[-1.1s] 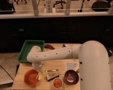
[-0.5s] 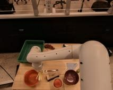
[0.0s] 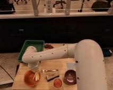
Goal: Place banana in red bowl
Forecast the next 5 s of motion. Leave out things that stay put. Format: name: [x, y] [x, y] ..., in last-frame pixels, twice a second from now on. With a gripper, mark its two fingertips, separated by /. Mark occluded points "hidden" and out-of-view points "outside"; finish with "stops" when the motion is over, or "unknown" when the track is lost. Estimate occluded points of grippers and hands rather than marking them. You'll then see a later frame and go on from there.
yellow banana: [37, 75] [35, 76] [33, 76] stops
robot's right gripper: [37, 73]/[36, 73] [34, 74]/[33, 74] [34, 74]/[29, 75] [38, 74]/[25, 75] [37, 74]/[23, 76] [37, 74]/[23, 76] [37, 74]/[23, 75] stops

